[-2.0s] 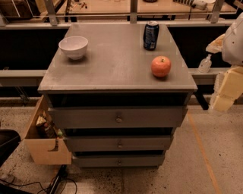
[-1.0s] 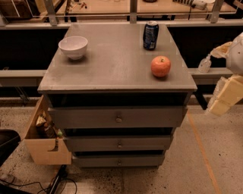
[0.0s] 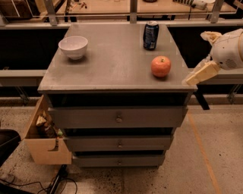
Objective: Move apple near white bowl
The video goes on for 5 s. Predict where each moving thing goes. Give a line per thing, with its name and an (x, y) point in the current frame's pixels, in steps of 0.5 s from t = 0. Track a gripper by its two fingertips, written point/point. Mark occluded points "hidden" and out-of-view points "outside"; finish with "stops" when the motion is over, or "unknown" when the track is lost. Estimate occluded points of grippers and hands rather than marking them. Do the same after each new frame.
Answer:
robot gripper: (184, 83)/(202, 35) (181, 81)/(201, 38) (172, 86)/(189, 46) (163, 89)/(177, 53) (161, 85)/(174, 50) (159, 80)/(171, 47) (157, 79)/(169, 47) (161, 73)/(167, 54) (161, 71)/(166, 55) (161, 71)/(165, 55) (159, 70)/(164, 55)

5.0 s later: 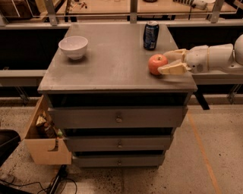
red apple: (158, 65) (156, 64) (155, 65) (154, 66) (154, 66) (154, 66) (153, 65) (152, 65) (150, 58) (138, 38) (115, 24)
robot gripper: (159, 70)/(164, 55) (158, 70)/(163, 55) (159, 76)/(166, 52) (159, 82)/(168, 49) (155, 81)/(165, 49) (151, 76)/(157, 55) (148, 73)/(155, 56) (147, 73)/(153, 56) (145, 67)/(150, 50) (133, 48)/(140, 29) (109, 33)/(117, 16)

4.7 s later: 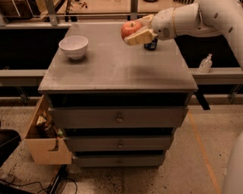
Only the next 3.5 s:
red apple: (132, 31) (106, 20) (92, 20) (83, 26) (73, 31) (73, 37) (73, 38) (72, 39)
robot gripper: (126, 41)/(133, 23) (101, 30)/(108, 13) (86, 29)/(94, 13) (76, 34)/(85, 18) (66, 39)/(76, 24) (68, 45)/(76, 30) (67, 45)/(75, 30) (66, 46)/(74, 31)

